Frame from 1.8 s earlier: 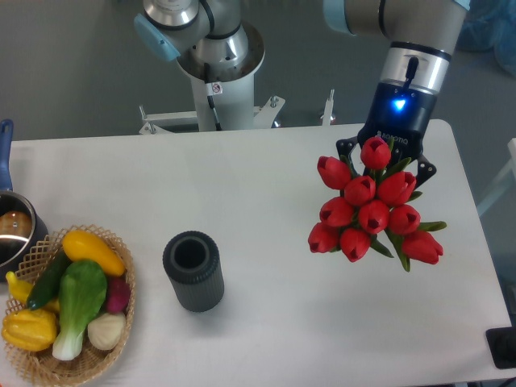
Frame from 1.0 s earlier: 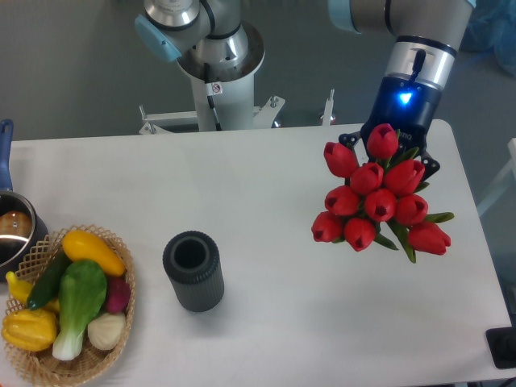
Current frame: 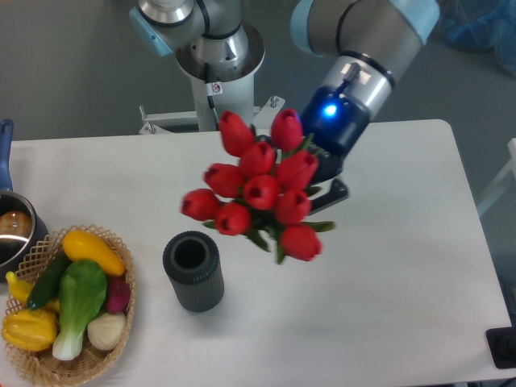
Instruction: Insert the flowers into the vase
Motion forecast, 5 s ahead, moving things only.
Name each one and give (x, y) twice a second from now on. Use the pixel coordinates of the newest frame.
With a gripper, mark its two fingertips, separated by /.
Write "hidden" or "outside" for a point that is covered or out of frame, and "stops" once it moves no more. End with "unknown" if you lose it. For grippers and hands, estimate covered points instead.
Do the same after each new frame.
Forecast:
red tulip bouquet: (259, 191) (211, 182) (174, 181) (152, 185) (146, 183) (154, 177) (162, 177) (172, 188) (180, 199) (183, 208) (185, 217)
gripper: (266, 231)/(258, 226) (212, 220)/(205, 214) (182, 223)/(176, 216) (168, 226)/(162, 219) (159, 224)/(155, 218) (163, 222)/(159, 216) (165, 221)/(161, 215) (174, 232)/(170, 226) (180, 238)/(176, 233) (179, 239)/(175, 234) (181, 247)/(178, 242)

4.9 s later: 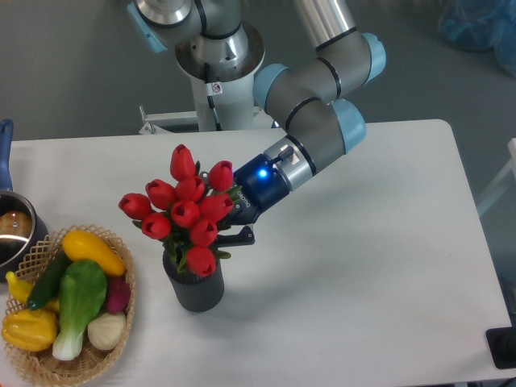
red tulip bouquet: (185, 216) (185, 220) (185, 227) (187, 231) (188, 233) (189, 232) (188, 232) (183, 230) (179, 227) stops
gripper: (181, 247)/(178, 242) (180, 247)/(177, 242) (182, 254)/(179, 249) (184, 256)/(181, 251) (185, 258)/(182, 253) (193, 264)/(182, 247) (197, 268)/(178, 240) (206, 271)/(177, 228) (204, 259)/(174, 218) (235, 247)/(201, 212) (354, 219)/(306, 198)

